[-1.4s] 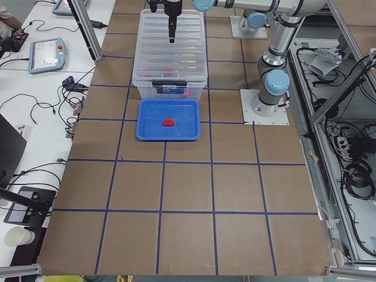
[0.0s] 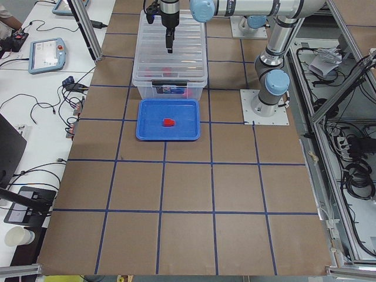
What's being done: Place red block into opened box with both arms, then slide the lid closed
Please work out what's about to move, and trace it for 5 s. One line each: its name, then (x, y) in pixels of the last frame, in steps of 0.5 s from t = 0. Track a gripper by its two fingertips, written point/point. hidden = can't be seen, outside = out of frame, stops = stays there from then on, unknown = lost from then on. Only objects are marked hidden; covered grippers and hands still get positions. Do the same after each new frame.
red block: (169, 123) (169, 123) (169, 123) (169, 123) (169, 123) (169, 123) (169, 122) (169, 120) (170, 118) (169, 96) (168, 75)
clear plastic lid: (171, 45) (171, 45) (171, 45) (171, 43) (171, 37) (171, 32) (172, 26) (172, 22) (172, 18) stops
left gripper: (170, 53)/(168, 48) (169, 73)/(167, 68) (169, 92)/(167, 89) (168, 109)/(166, 105) (168, 116)/(166, 111) (167, 123)/(165, 117) (166, 127)/(165, 122) (168, 124)/(166, 119) (169, 120)/(167, 116) (168, 99)/(166, 95) (167, 78)/(166, 74)

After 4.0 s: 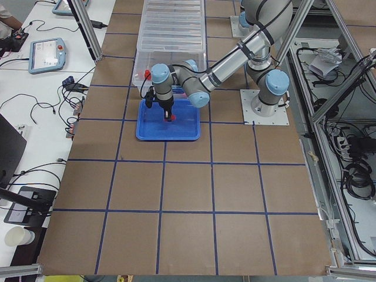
red block: (170, 118) (169, 96) (168, 75) (168, 67) (168, 72) (169, 76) hidden hidden hidden hidden hidden
left gripper: (169, 120)/(167, 116) (168, 99)/(166, 95) (167, 78)/(166, 74) (167, 70)/(166, 66) (168, 75)/(167, 71) (169, 79)/(168, 75) (167, 82)/(166, 77) (164, 76)/(163, 72) (161, 67)/(160, 63) (166, 60)/(165, 56) (171, 54)/(170, 49)

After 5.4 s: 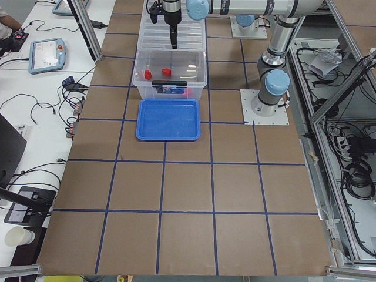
clear plastic lid: (172, 18) (172, 18) (172, 22) (172, 26) (172, 35) (171, 38) (171, 41) (171, 42) stops

